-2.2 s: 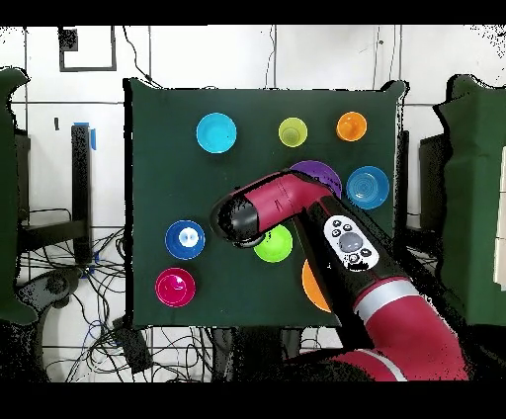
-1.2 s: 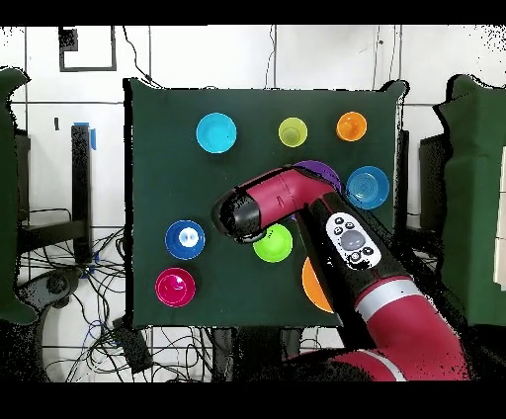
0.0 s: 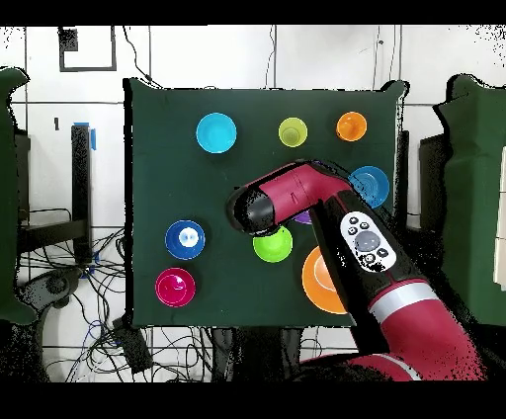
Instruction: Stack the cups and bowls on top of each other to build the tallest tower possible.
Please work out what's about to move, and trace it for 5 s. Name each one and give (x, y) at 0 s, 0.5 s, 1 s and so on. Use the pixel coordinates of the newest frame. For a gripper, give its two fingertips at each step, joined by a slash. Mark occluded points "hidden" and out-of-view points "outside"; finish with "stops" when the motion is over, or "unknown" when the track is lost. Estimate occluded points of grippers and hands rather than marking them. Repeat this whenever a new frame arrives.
gripper: (257, 208)/(271, 203) (251, 203)/(266, 197) (252, 207)/(266, 201) (259, 208)/(273, 203) (264, 210)/(278, 204) (264, 218)/(279, 212) (257, 228)/(271, 221) (253, 235)/(267, 228) (253, 239)/(267, 232) (250, 246)/(263, 239) (244, 249)/(257, 242)

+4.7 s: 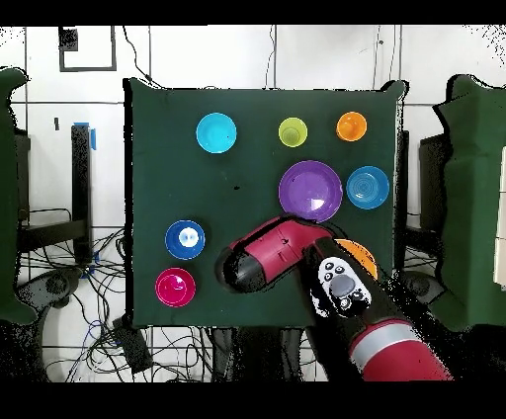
bright green bowl: hidden hidden (273, 243) (272, 243) (269, 245) (265, 248) (264, 249) (264, 249) hidden hidden hidden
gripper: (248, 248)/(261, 241) (243, 250)/(256, 243) (243, 253)/(256, 246) (244, 259)/(257, 253) (239, 261)/(252, 255) (233, 260)/(246, 254) (233, 260)/(246, 253) (235, 257)/(247, 250) (236, 249)/(249, 242) (238, 241)/(251, 235) (238, 240)/(251, 233)

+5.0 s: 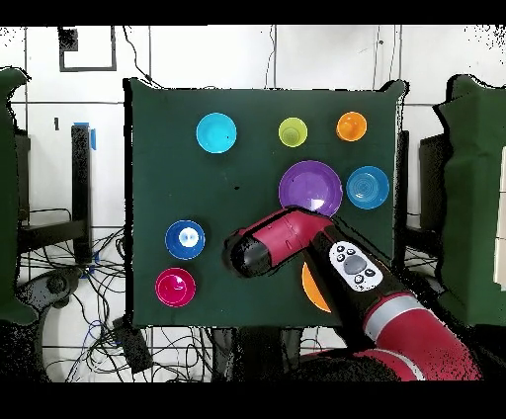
gripper: (238, 240)/(251, 233) (238, 240)/(251, 233) (238, 239)/(251, 233) (240, 239)/(253, 232) (244, 240)/(258, 233) (246, 242)/(260, 236) (244, 243)/(257, 236) (241, 244)/(254, 236) (241, 245)/(254, 238) (243, 251)/(255, 243) (244, 252)/(256, 245)

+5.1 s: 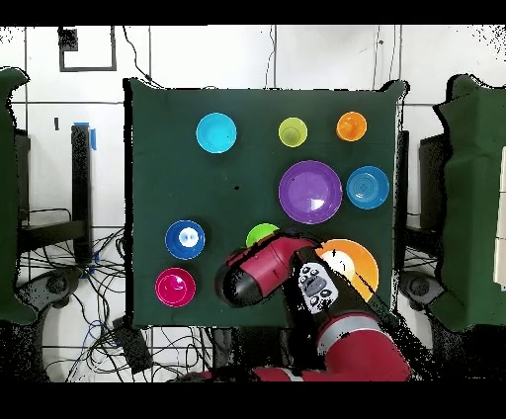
bright green bowl: (265, 243) (265, 243) (265, 243) (264, 246) (262, 250) (263, 258) (263, 259) (267, 251) (267, 242) (264, 234) (260, 237)
gripper: (244, 255)/(256, 248) (242, 262)/(255, 254) (243, 265)/(255, 258) (243, 269)/(256, 262) (243, 270)/(255, 263) (249, 266)/(249, 266) (249, 266)/(249, 266) (249, 261)/(249, 261) (249, 248)/(249, 248) (247, 243)/(247, 243) (244, 248)/(244, 248)

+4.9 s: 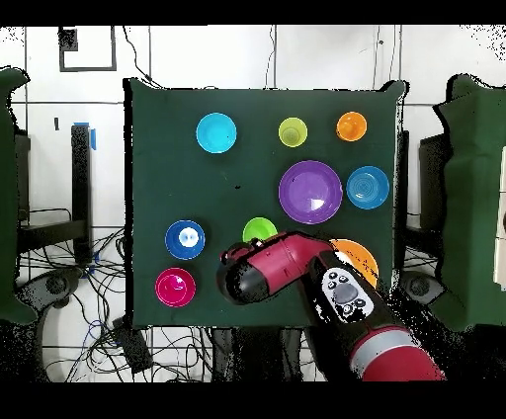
bright green bowl: (260, 236) (259, 243) (256, 249) (252, 260) (249, 271) (248, 278) (246, 281) (239, 287) (236, 290) stops
gripper: (244, 246)/(244, 246) (243, 253)/(243, 253) (241, 260)/(241, 260) (236, 271)/(236, 271) (234, 284)/(234, 284) (233, 292)/(233, 292) (232, 294)/(232, 294) (224, 296)/(238, 289) (224, 295)/(238, 288) (230, 293)/(244, 287) (230, 285)/(244, 279)

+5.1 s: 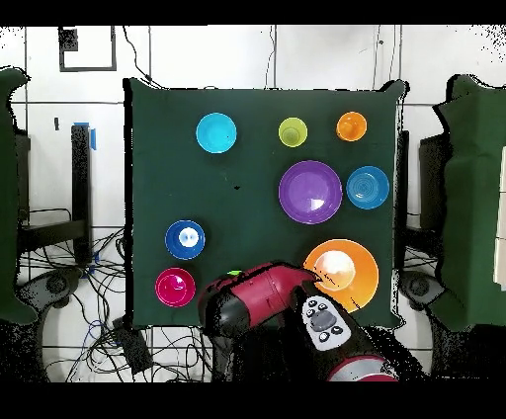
gripper: (229, 284)/(243, 279) (208, 275)/(223, 268) (200, 273)/(214, 267) (198, 278)/(212, 272) (197, 284)/(211, 278) (194, 291)/(209, 285) (193, 293)/(207, 287) (192, 284)/(206, 278) (179, 273)/(194, 267) (164, 263)/(179, 256) (162, 259)/(176, 252)

